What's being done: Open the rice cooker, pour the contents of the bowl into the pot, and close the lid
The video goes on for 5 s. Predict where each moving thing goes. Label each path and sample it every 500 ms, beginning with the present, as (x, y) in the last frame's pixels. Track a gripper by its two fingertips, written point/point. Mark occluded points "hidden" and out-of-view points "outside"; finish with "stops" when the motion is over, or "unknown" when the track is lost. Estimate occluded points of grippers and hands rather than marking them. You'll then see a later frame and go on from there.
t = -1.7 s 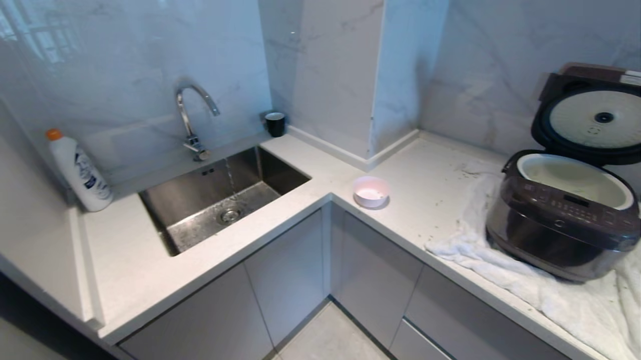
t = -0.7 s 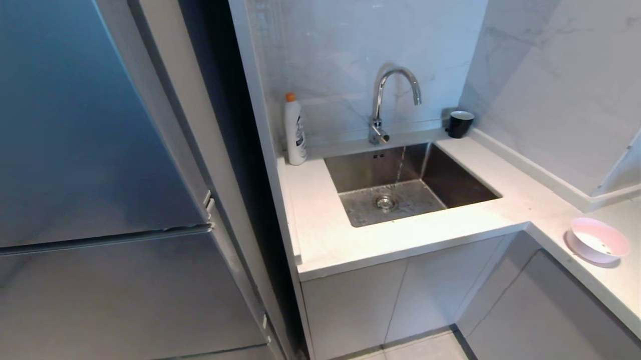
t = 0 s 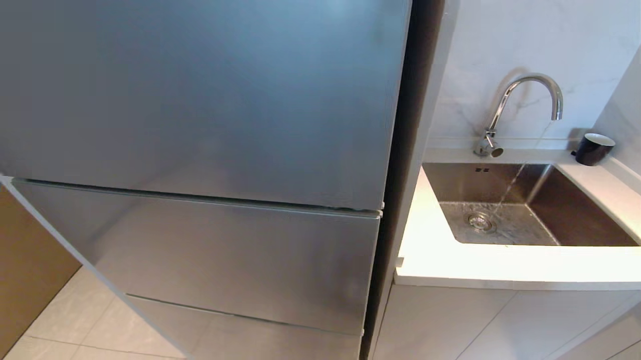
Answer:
pink bowl: hidden hidden hidden hidden (640, 324) (625, 330) (618, 337) (622, 342) hidden hidden hidden

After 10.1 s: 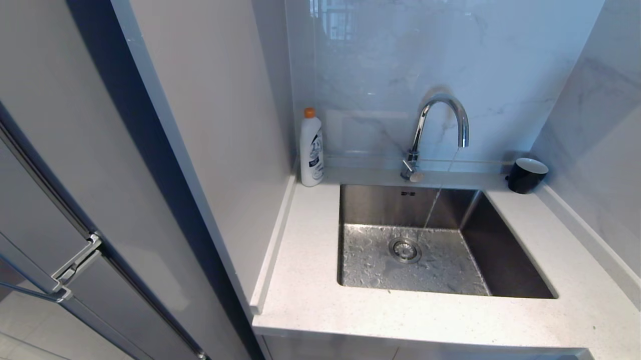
pink bowl: hidden (639, 358) (590, 315) (537, 268) (485, 224) (454, 202) (448, 190) stops
robot's right gripper: outside outside outside (566, 290)/(567, 291) (502, 233)/(503, 234) (469, 206)/(470, 206) (464, 201)/(465, 202) (456, 200)/(457, 200) (460, 202)/(461, 202) stops

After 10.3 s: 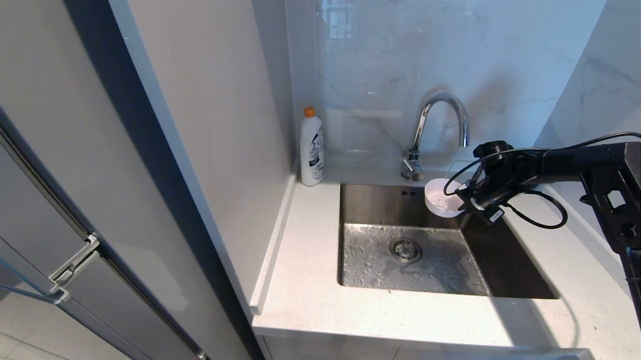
pink bowl: (446, 198) (446, 198) (446, 198) (447, 198) (447, 198) (447, 198) (465, 209) (503, 229) (559, 262) (605, 303) (622, 327)
robot's right gripper: (461, 209)/(461, 210) (461, 209)/(461, 210) (461, 209)/(462, 210) (462, 209)/(462, 210) (462, 209)/(462, 210) (462, 209)/(462, 210) (479, 217)/(480, 217) (516, 244)/(517, 245) (578, 279)/(579, 280) (638, 322)/(639, 323) outside

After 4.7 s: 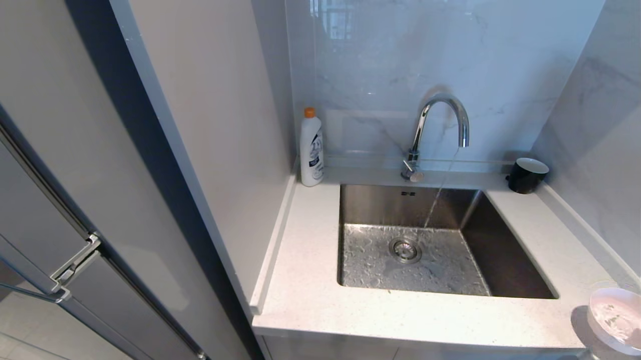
pink bowl: (623, 321) (622, 332) (621, 341) stops
robot's right gripper: outside outside outside outside (635, 274)/outside (619, 280)/outside (587, 281)/(588, 281) (587, 289)/(587, 289) outside outside outside

